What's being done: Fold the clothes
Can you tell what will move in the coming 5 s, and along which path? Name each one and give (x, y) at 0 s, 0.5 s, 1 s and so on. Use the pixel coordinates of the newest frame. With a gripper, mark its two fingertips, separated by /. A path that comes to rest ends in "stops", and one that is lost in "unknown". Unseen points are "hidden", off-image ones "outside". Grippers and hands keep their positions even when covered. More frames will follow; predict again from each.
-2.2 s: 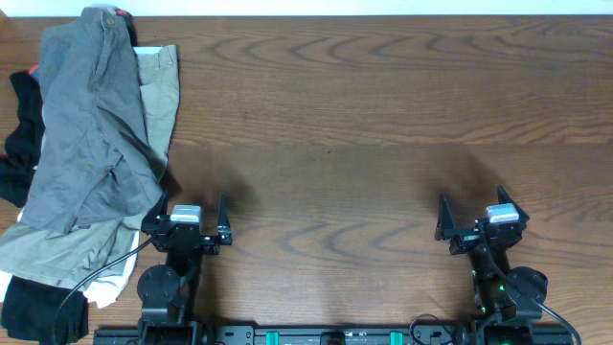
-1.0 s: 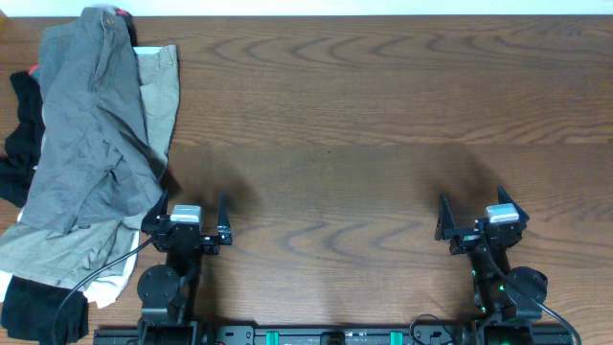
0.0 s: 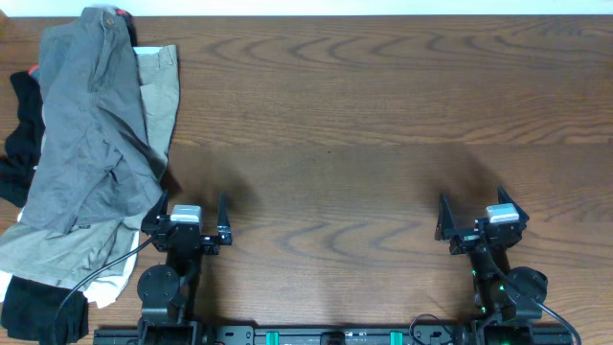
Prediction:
grey shorts: (92, 132) (92, 132) (92, 132) (92, 132) (92, 132) (92, 132) (92, 132) (92, 132) (95, 131) (97, 130) (119, 121)
robot's left gripper: (170, 192)/(221, 196) (170, 192)/(221, 196) (170, 192)/(222, 196) (174, 191)/(225, 196) (180, 201)/(226, 199) (174, 168)/(224, 160) (174, 113)/(225, 108) (109, 60)/(159, 46) (61, 114)/(99, 91) (99, 116)/(100, 116) (90, 56)/(91, 55)
robot's right gripper: (442, 194)/(495, 188) (442, 194)/(495, 188) (442, 194)/(495, 187) (447, 191)/(502, 187) (434, 194)/(484, 185) (429, 149)/(477, 140) (412, 108)/(452, 97) (409, 115)/(447, 105) (408, 122)/(447, 114) (404, 123)/(438, 115) (405, 118)/(438, 110)

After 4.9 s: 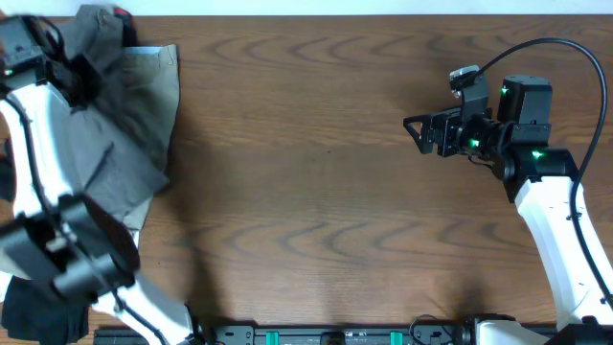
grey shorts: (100, 128) (205, 100) (294, 117) (288, 125) (281, 127) (281, 127) (281, 127) (278, 127) (273, 128) (307, 116) (330, 119)
robot's left gripper: (88, 77)/(89, 76) (195, 35)/(196, 34) (272, 59)/(274, 59) (193, 76)/(241, 67) (171, 75)/(223, 64) (171, 75)/(223, 64) (171, 75)/(223, 64) (171, 75)/(223, 64) (171, 75)/(223, 63) (170, 70)/(222, 59) (181, 73)/(234, 68)
robot's right gripper: (405, 121)/(438, 112) (421, 109)/(455, 102) (434, 105)/(469, 102) (390, 103)/(418, 99) (325, 116)/(347, 112) (319, 110)/(336, 107) (329, 108)/(353, 108) (317, 110)/(335, 111) (313, 87)/(313, 87) (385, 57)/(385, 57) (425, 48)/(425, 48)

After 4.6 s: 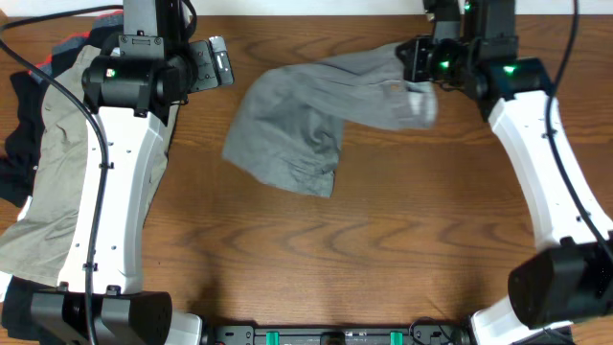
grey shorts: (322, 112) (333, 121) (344, 129) (344, 129) (344, 129) (342, 129) (339, 128) (348, 121) (341, 132) (336, 142) (337, 144)
robot's left gripper: (170, 69)/(222, 59) (187, 72)/(240, 70) (189, 80)/(241, 79) (227, 64)/(273, 79) (251, 72)/(293, 92) (232, 72)/(275, 89) (217, 68)/(262, 84) (172, 35)/(226, 47) (93, 39)/(154, 39) (149, 64)/(203, 69) (265, 112)/(307, 131)
robot's right gripper: (403, 51)/(403, 51) (431, 42)/(433, 42) (441, 80)/(470, 84) (457, 109)/(483, 121) (452, 91)/(476, 104) (433, 101)/(453, 112) (427, 104)/(427, 104) (409, 35)/(409, 35) (293, 105)/(303, 100) (360, 94)/(388, 91) (452, 95)/(482, 105)

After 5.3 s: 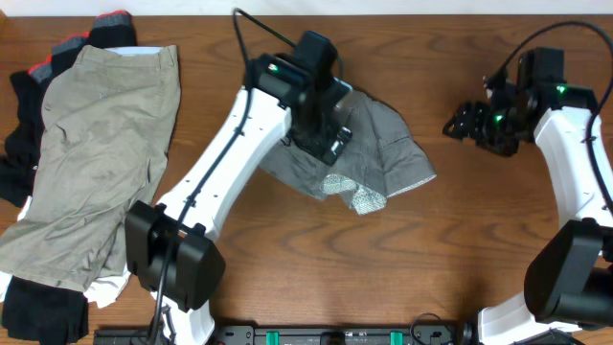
grey shorts: (337, 146) (337, 146) (338, 145) (340, 145) (336, 133) (324, 99) (324, 106) (321, 193) (348, 169) (344, 153) (343, 146)
robot's left gripper: (300, 130)/(339, 155) (317, 161)/(354, 178) (331, 162)/(332, 163) (325, 151)/(326, 152) (321, 146)/(322, 146) (253, 53)/(254, 53) (178, 49)/(180, 49) (158, 117)/(160, 117) (226, 88)/(228, 88) (254, 68)/(255, 68) (235, 49)/(275, 44)
robot's right gripper: (445, 130)/(474, 141) (443, 137)/(472, 148) (426, 144)/(450, 150) (412, 164)/(433, 165) (416, 159)/(416, 159) (440, 112)/(440, 112) (516, 75)/(516, 75) (575, 124)/(575, 124) (508, 83)/(508, 83) (457, 58)/(457, 58) (416, 35)/(457, 36)

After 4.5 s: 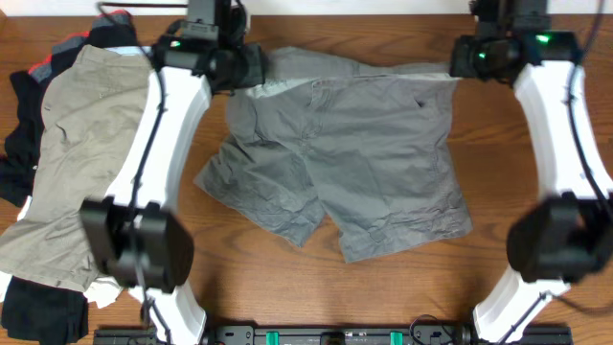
grey shorts: (344, 152) (343, 145) (343, 141) (343, 141) (345, 140) (358, 140) (372, 140) (381, 140) (381, 140) (382, 140) (390, 137)
robot's left gripper: (255, 66)/(257, 65) (232, 51)/(273, 46) (201, 109)/(247, 101) (198, 129)/(242, 120) (197, 130)/(241, 121) (187, 137)/(231, 128) (167, 126)/(211, 114) (112, 135)/(154, 114) (112, 136)/(154, 114) (113, 136)/(155, 114) (123, 133)/(165, 112)
robot's right gripper: (454, 56)/(454, 56) (416, 37)/(457, 39) (421, 108)/(460, 113) (412, 165)/(432, 167) (423, 171)/(434, 174) (464, 150)/(476, 156) (426, 115)/(457, 122) (332, 203)/(362, 197) (338, 241)/(364, 236) (362, 244)/(362, 244) (386, 240)/(386, 240)

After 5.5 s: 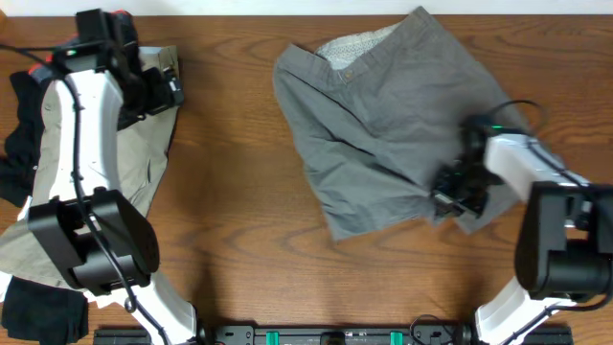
grey shorts: (406, 129) (420, 131) (422, 131) (415, 134) (379, 143) (337, 154) (345, 148) (363, 131) (381, 120) stops
robot's left gripper: (141, 115)/(184, 98) (218, 89)/(259, 85) (275, 76)/(311, 78) (299, 93)/(300, 93) (214, 139)/(224, 134) (193, 137)/(229, 122) (154, 95)/(200, 76) (154, 93)/(199, 75) (183, 102)/(226, 90) (262, 88)/(297, 88) (280, 101)/(312, 103)
robot's right gripper: (440, 214)/(440, 214) (485, 202)/(489, 204) (495, 162)/(523, 174) (488, 161)/(516, 173) (444, 146)/(470, 152) (415, 158)/(429, 161) (416, 162)/(418, 163) (449, 109)/(451, 109) (434, 77)/(455, 83) (417, 100)/(443, 107) (406, 100)/(432, 106)

